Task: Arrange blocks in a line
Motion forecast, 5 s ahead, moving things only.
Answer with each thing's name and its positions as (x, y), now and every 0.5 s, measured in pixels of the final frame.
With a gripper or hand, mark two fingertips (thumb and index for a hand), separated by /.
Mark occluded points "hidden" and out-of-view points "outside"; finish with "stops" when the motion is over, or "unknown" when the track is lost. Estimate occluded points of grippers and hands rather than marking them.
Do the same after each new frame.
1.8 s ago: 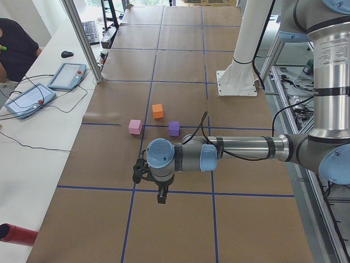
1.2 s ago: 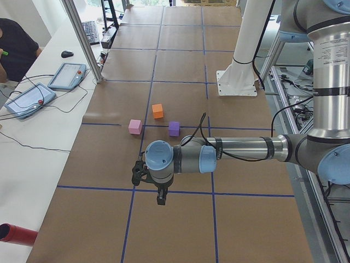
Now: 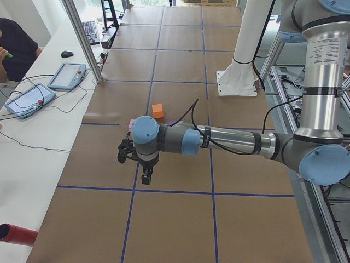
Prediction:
robot's left gripper: (148, 180)/(152, 160) (145, 147)/(149, 131) (148, 118)/(150, 104) (154, 112)/(155, 100) (155, 113)/(154, 102) (157, 114)/(155, 103) (158, 116)/(156, 105) (159, 117)/(158, 107) (159, 115)/(158, 108) (153, 111)/(153, 104) (154, 121)/(156, 114)

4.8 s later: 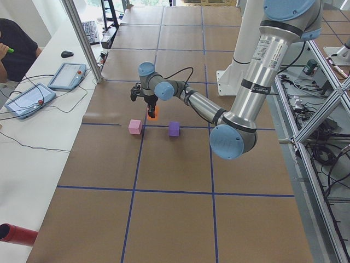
orange block: (153, 113) (152, 118) (152, 123) (152, 128) stops
person's hand: (8, 48)/(7, 51) (10, 50)/(8, 53) (12, 52)/(10, 55) (14, 54)/(11, 56) (8, 52)/(6, 55) (7, 53)/(5, 56) (7, 53)/(4, 57) (6, 54)/(4, 57) (5, 54)/(3, 57) (6, 50)/(4, 53) (6, 50)/(4, 53)
robot's left gripper: (153, 118)/(154, 110) (155, 125)/(157, 118) (154, 130)/(156, 123) (153, 133)/(154, 126) (152, 133)/(153, 126) (152, 134)/(153, 127) (152, 133)/(154, 126) (152, 134)/(154, 127) (153, 134)/(155, 126) (153, 134)/(155, 124) (152, 133)/(155, 122)

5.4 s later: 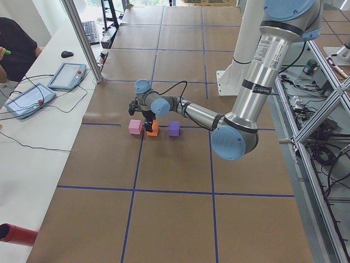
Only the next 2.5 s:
robot's left gripper: (151, 132)/(154, 120) (147, 125)/(150, 113) (136, 140)/(141, 126) (137, 167)/(144, 150) (154, 184)/(158, 165) (156, 187)/(158, 167)

